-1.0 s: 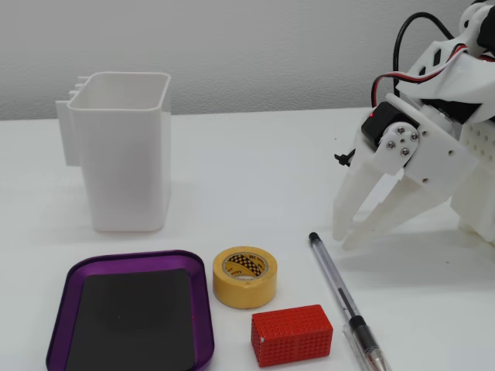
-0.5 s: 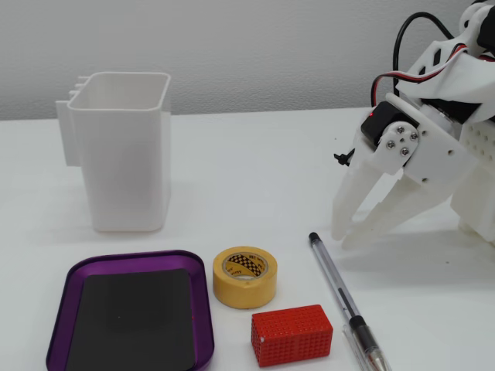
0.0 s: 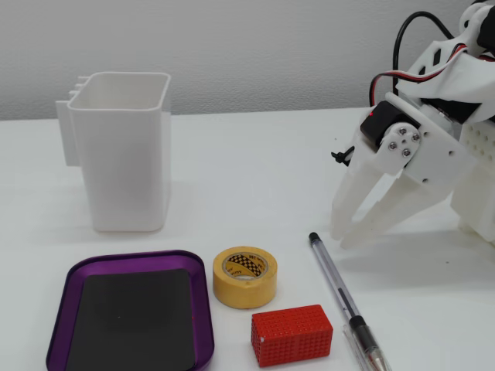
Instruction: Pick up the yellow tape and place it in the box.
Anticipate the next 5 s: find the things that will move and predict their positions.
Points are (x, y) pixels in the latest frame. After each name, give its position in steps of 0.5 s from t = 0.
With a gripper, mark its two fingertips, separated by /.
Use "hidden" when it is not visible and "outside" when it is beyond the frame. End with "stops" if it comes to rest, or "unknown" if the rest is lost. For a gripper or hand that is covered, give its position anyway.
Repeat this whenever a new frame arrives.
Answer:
yellow tape roll: (244, 277) (244, 277) (244, 277) (244, 277) (244, 277) (255, 276) (246, 232) (153, 168) (144, 256) (114, 299) (108, 308)
white robot gripper: (335, 238)/(343, 248) (313, 215)/(336, 223) (292, 191)/(329, 198) (272, 228)/(314, 226) (255, 274)/(299, 264) (265, 282)/(295, 278) (258, 240)/(273, 243) (167, 179)/(177, 199) (156, 264)/(169, 276) (168, 208)/(202, 219) (267, 112)/(297, 137)

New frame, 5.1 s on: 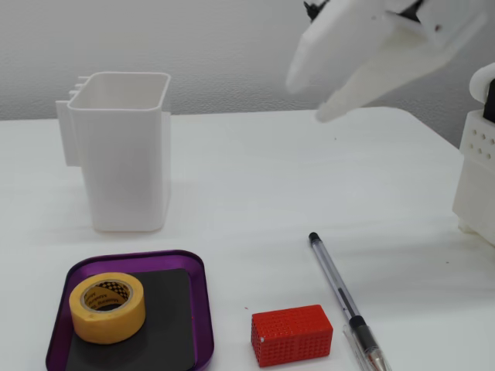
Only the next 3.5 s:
white robot gripper: (292, 91)/(319, 120) (319, 243)/(346, 258) (331, 244)/(343, 256) (336, 246)/(344, 256) stops

